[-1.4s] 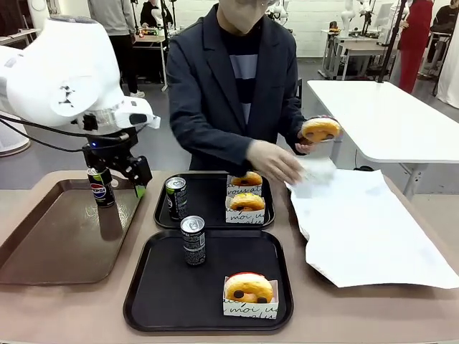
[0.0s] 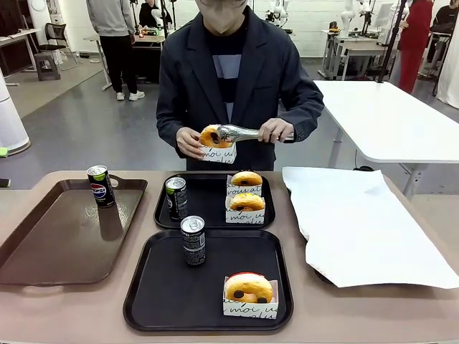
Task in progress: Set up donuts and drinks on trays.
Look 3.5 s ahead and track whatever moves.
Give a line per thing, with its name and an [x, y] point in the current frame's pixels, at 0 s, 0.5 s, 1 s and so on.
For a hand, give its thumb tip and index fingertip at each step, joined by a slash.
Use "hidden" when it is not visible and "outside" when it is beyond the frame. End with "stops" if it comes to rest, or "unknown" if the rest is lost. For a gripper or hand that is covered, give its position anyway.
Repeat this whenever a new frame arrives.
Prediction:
glazed donut: [216, 138] [229, 145] [240, 192] [251, 240] stops
printed paper donut holder: [218, 151] [230, 158] [240, 205] [250, 251] stops
metal tongs: [253, 134] [278, 124] [283, 127] [288, 130] [274, 129] [264, 128] stops
hand on the left: [202, 138]/[203, 146] [212, 145]/[214, 153] [217, 182]/[215, 195] [222, 218]/[217, 236] outside outside outside outside
hand on the right: [264, 129]/[260, 140] [276, 134]/[274, 145] [277, 133]/[273, 144] [278, 132]/[273, 143] [265, 132]/[259, 145] [257, 132]/[251, 145] stops

